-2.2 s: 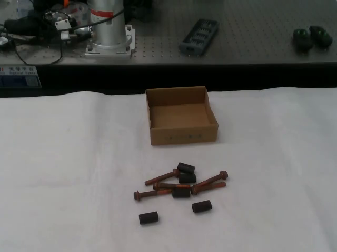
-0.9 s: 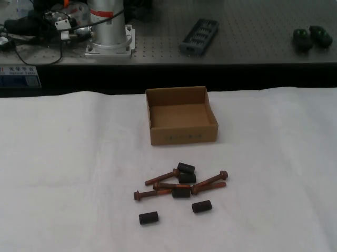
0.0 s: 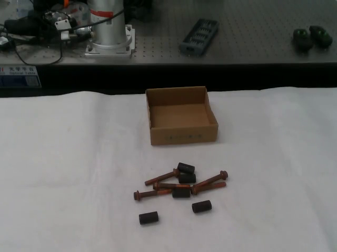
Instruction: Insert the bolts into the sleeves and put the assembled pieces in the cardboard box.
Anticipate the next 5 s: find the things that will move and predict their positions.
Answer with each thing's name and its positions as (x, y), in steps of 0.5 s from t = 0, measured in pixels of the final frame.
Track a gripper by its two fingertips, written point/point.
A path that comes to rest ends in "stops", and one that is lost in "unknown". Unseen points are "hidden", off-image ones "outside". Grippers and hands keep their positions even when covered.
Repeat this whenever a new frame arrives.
black sleeve: (202, 206) (202, 206) (202, 206) (202, 206) (202, 206) (202, 206) (202, 206) (202, 206) (202, 209) (203, 213) (204, 216)
left gripper: outside outside outside outside outside (33, 235)/(32, 233) (28, 230)/(27, 228) (25, 226)/(23, 225) (24, 226)/(22, 224) (23, 225)/(21, 223) (22, 224)/(20, 223)
right gripper: outside outside outside outside outside outside (258, 170)/(258, 166) (231, 176)/(233, 163) (210, 185)/(214, 167) (205, 194)/(209, 178) (201, 201)/(205, 187)

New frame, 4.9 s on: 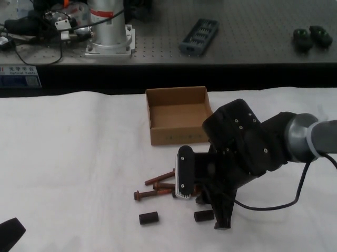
copper-colored bolt: (208, 188) (208, 189) (213, 183) (224, 168) (233, 181) (264, 217) (269, 222) (269, 223) (269, 223) (261, 207) (234, 140)
left gripper: (22, 224)/(20, 223) (21, 224)/(20, 223) (24, 226)/(15, 224) (29, 231)/(5, 228) (77, 195)/(61, 180) (132, 216)/(127, 193) (151, 232)/(150, 209) (155, 230)/(154, 210) (155, 228)/(154, 212) (168, 217)/(165, 204) (189, 185)/(183, 177)
right gripper: (201, 202)/(205, 186) (203, 197)/(205, 187) (207, 187)/(208, 180) (213, 171)/(215, 163) (220, 183)/(224, 175) (251, 216)/(254, 208) (255, 221)/(259, 213) (254, 222)/(258, 214) (254, 222)/(258, 214) (248, 205)/(252, 198) (223, 133)/(227, 129)

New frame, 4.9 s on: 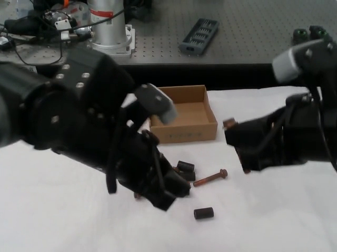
copper-colored bolt: (237, 145) (214, 108) (213, 80) (211, 73) (211, 71) (212, 69) (210, 67) (203, 66) stops
black sleeve: hidden (189, 151) (197, 142) (196, 129) (196, 122) (197, 116) (197, 112) (197, 112) (197, 111) (196, 108) (197, 104)
left gripper: (188, 190)/(182, 182) (199, 155)/(193, 150) (208, 141)/(203, 137) (206, 127)/(202, 124) (206, 120)/(202, 117) (207, 114)/(202, 112) (207, 110)/(202, 108) (207, 110)/(202, 108) (207, 109)/(202, 107) (206, 106)/(202, 104) (207, 102)/(203, 100)
right gripper: (226, 138)/(230, 134) (206, 97)/(210, 96) (208, 66)/(211, 67) (205, 60)/(209, 62) (206, 57)/(209, 59) (206, 55)/(210, 57) (205, 52)/(208, 54) (198, 51)/(202, 53) (197, 52)/(201, 54) stops

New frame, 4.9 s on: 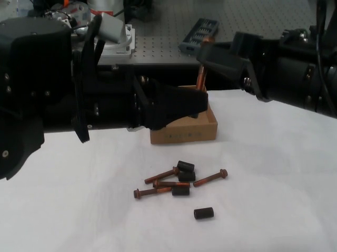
copper-colored bolt: (203, 67) (203, 71) (201, 75) (197, 82) (191, 82) (184, 77) (168, 75) (166, 85) (180, 103) (179, 121) (179, 121)
black sleeve: (197, 103) (196, 106) (195, 107) (194, 102) (190, 89) (185, 73) (169, 68) (167, 81) (183, 98) (179, 121) (179, 121)
left gripper: (207, 102)/(203, 100) (207, 104)/(202, 102) (206, 105)/(201, 103) (205, 100)/(200, 98) (202, 86)/(197, 85) (196, 69)/(192, 69) (181, 63)/(177, 63) (178, 78)/(172, 74) (190, 95)/(183, 91) (192, 110)/(180, 100) (160, 142)/(151, 129)
right gripper: (198, 52)/(202, 55) (198, 57)/(202, 58) (196, 61)/(200, 62) (193, 69)/(196, 69) (184, 85)/(189, 84) (173, 105)/(178, 102) (203, 134)/(207, 131) (289, 190)/(291, 187) (313, 206)/(315, 202) (313, 206)/(315, 202) outside

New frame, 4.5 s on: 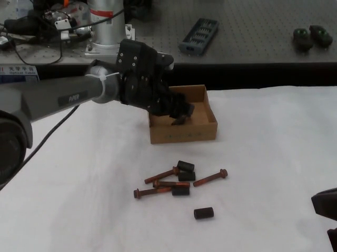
left gripper: (192, 110)/(180, 100) (160, 142)/(151, 129) (128, 174)/(123, 159) (97, 206)/(94, 188) (61, 220)/(58, 217) (61, 219)/(57, 216) (61, 215)/(58, 211) (62, 210)/(59, 207) stops
right gripper: (313, 206)/(315, 202) outside outside outside outside (300, 196)/(302, 192) (265, 189)/(260, 182) (230, 182)/(218, 171) (212, 185)/(199, 172) (213, 188)/(201, 176) (214, 191)/(202, 179)

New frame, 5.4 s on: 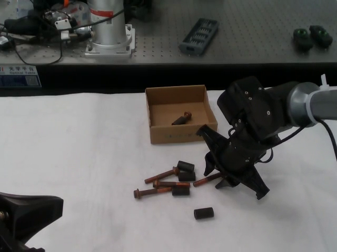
copper-colored bolt: (211, 178) (211, 178) (211, 178) (234, 177) (258, 176) (289, 183) (323, 199) stops
black sleeve: (204, 213) (204, 213) (204, 213) (204, 213) (204, 213) (204, 213) (204, 213) (204, 213) (204, 213) (205, 217) (207, 222)
left gripper: (63, 208)/(60, 205) (63, 208)/(60, 205) (63, 208)/(60, 205) (82, 219)/(71, 208) (102, 231)/(82, 212) (137, 227)/(118, 205) (194, 211)/(185, 193) (205, 221)/(200, 205) (208, 221)/(203, 205) (208, 224)/(204, 210) (208, 227)/(204, 215)
right gripper: (216, 188)/(205, 175) (216, 187)/(205, 174) (212, 182)/(207, 177) (232, 177)/(233, 169) (253, 172)/(259, 161) (281, 176)/(289, 167) (314, 192)/(318, 188) stops

